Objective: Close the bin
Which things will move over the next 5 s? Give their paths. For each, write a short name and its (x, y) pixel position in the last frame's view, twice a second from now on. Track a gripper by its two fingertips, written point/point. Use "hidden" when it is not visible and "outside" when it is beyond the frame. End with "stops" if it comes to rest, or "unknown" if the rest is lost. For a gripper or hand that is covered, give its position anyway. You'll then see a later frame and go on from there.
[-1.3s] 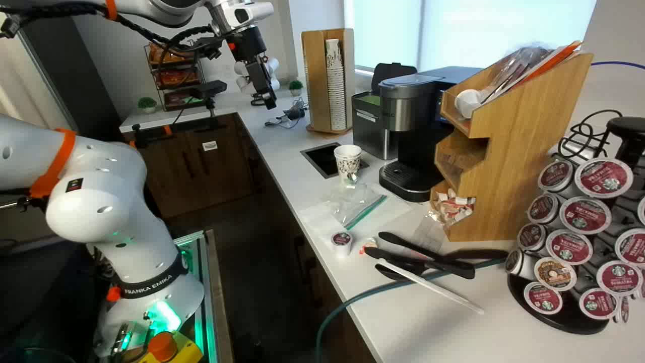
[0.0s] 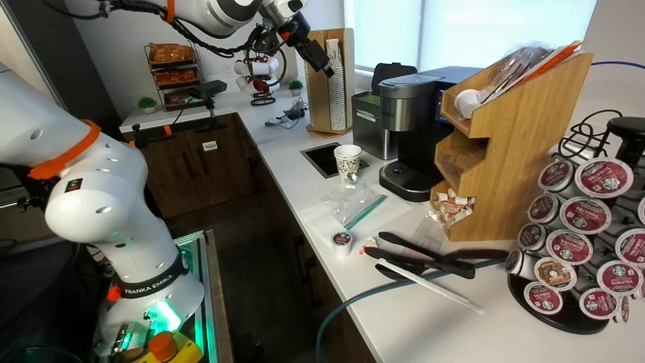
gripper: (333, 75)/(321, 71) (344, 68)/(330, 64) (376, 53)/(356, 52) (393, 37)/(371, 40) (394, 34)/(372, 37) (401, 36)/(381, 38) (400, 38)/(382, 40) (402, 35)/(383, 37) (406, 39)/(390, 38) (408, 52)/(395, 50) (406, 59)/(394, 55)

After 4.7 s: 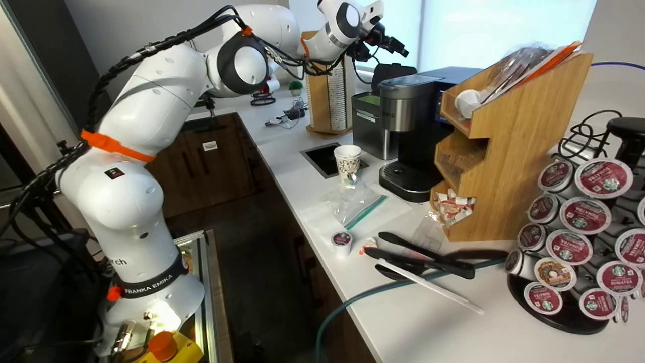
black bin lid: (393, 80) (393, 80) (393, 80) (393, 80) (393, 80) (393, 80) (393, 80) (392, 80) (383, 89) (376, 98) (376, 98)
gripper: (408, 54)/(395, 51) (406, 62)/(393, 58) (405, 69)/(393, 66) (408, 55)/(393, 54) (410, 55)/(394, 56) (410, 53)/(394, 54) (416, 61)/(398, 61) (415, 66)/(398, 62) (400, 77)/(387, 72) (387, 75)/(377, 69) (380, 42)/(371, 39)

